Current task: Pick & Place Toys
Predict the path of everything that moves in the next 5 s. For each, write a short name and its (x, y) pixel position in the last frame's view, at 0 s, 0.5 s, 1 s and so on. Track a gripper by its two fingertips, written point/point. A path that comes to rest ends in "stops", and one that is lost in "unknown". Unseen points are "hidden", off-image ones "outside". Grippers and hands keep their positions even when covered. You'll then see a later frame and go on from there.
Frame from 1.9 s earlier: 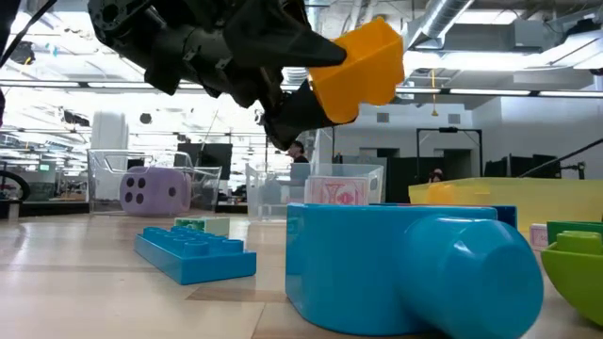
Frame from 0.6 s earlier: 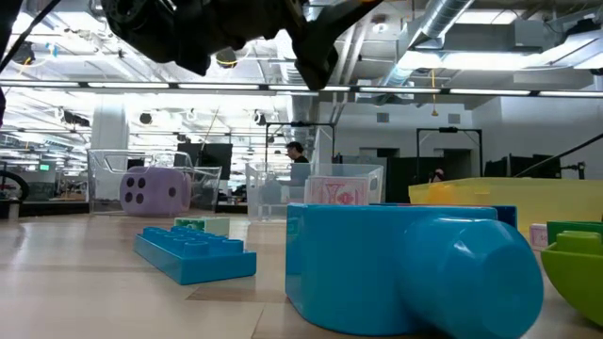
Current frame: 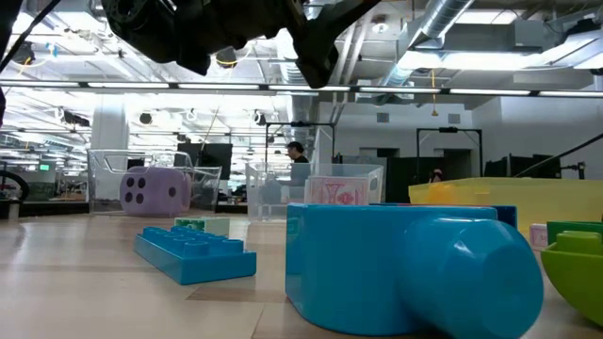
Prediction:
chunky orange toy block: hidden (384, 0) (426, 47) (479, 105) (486, 146) (494, 183) (492, 200) hidden hidden hidden hidden
robot's left gripper: outside outside (346, 22)/outside (319, 29)/outside (320, 26)/outside stops
robot's right gripper: outside outside (458, 10)/(447, 11) (469, 103)/(475, 100) (478, 147)/(489, 146) (479, 176)/(492, 174) (477, 192)/(491, 187) (469, 191)/(485, 187) (463, 183)/(482, 178) (447, 126)/(461, 131) (462, 92)/(461, 104)

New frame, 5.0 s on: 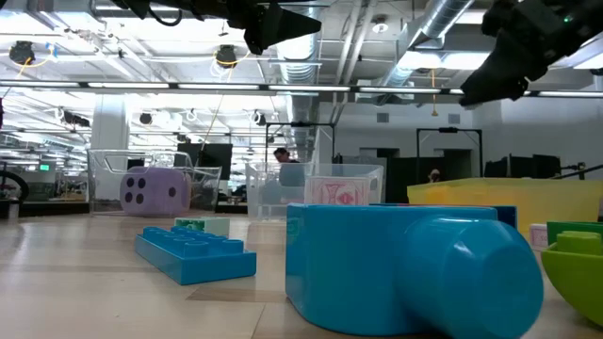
robot's left gripper: (320, 24)/outside (320, 24)/outside (336, 4)/outside outside (309, 6)/outside stops
robot's right gripper: (462, 92)/(461, 104) (460, 75)/(455, 88) (458, 72)/(453, 85) (487, 98)/(461, 101) (500, 156)/(464, 146) (509, 217)/(470, 203) (545, 204)/(491, 195) (503, 184)/(459, 170) (519, 184)/(457, 169) (547, 190)/(456, 173) (551, 212)/(460, 194)

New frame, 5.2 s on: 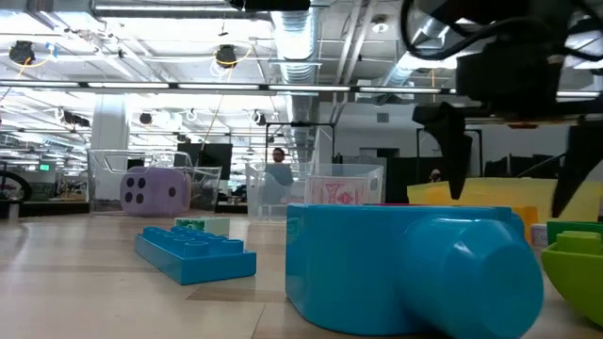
wide orange toy block: (499, 226) (499, 226) (499, 226) (499, 226) (502, 224) (517, 212) (530, 168) (497, 131) (464, 120) (459, 140) (457, 159)
robot's right gripper: (546, 215)/(456, 198) (553, 228)/(463, 214) (552, 229)/(461, 219) (541, 230)/(458, 221) (536, 229)/(472, 223) (550, 211)/(489, 210) (563, 166)/(505, 172) (520, 124)/(487, 126) (462, 121)/(473, 115) (454, 157)/(476, 154) (454, 180)/(476, 175)

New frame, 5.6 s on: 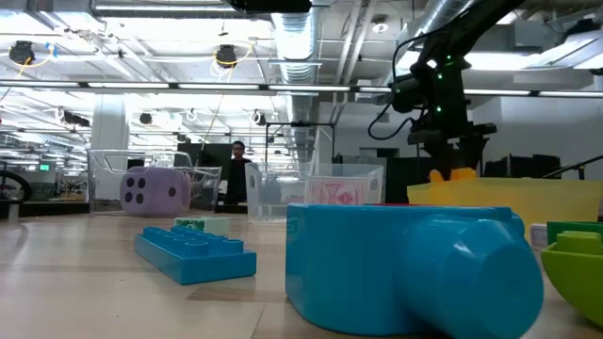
robot's left gripper: (310, 5)/outside (310, 6)/outside (310, 6)/outside (310, 6)/outside (310, 6)/outside (308, 13)/outside (307, 10)/outside (307, 10)/outside outside outside outside
robot's right gripper: (450, 180)/(471, 175) (450, 180)/(472, 174) (447, 165)/(471, 161) (435, 63)/(447, 77) outside/(456, 0) outside/(464, 5) outside/(513, 40) (546, 72)/(559, 100) (565, 119)/(591, 139) (541, 146)/outside (559, 214)/outside

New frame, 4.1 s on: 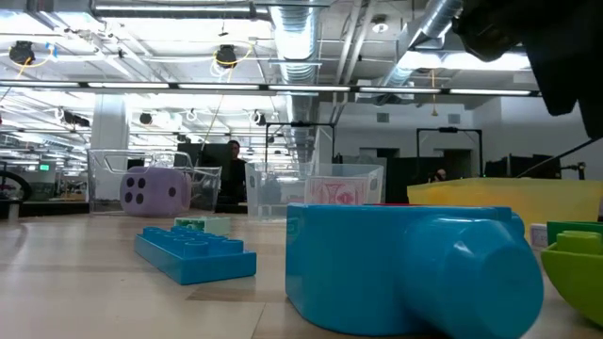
red and white playing card box: (571, 238) (571, 238) (571, 238) (571, 238) (564, 239) (557, 240) (552, 240) stops
robot's right gripper: (560, 117)/(596, 138) (548, 166)/outside (557, 214)/outside (567, 223)/outside (562, 224)/outside (561, 225)/outside (542, 215)/outside (548, 217)/outside (545, 217)/outside (557, 253)/outside (552, 260)/outside

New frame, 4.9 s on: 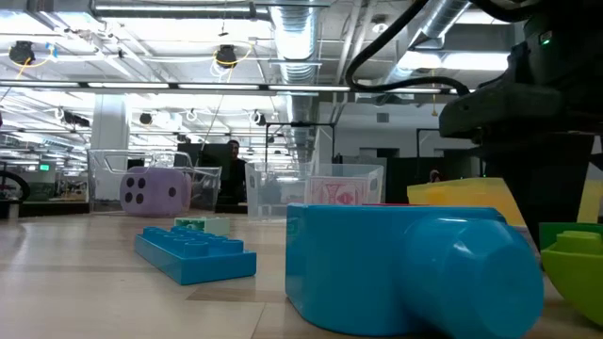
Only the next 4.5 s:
red and white playing card box: (552, 241) (551, 217) (510, 122) hidden (364, 0) hidden hidden hidden hidden (293, 22)
robot's right gripper: (552, 260)/outside (557, 258)/outside (470, 115)/(525, 138) outside/(416, 5) outside outside outside outside outside outside

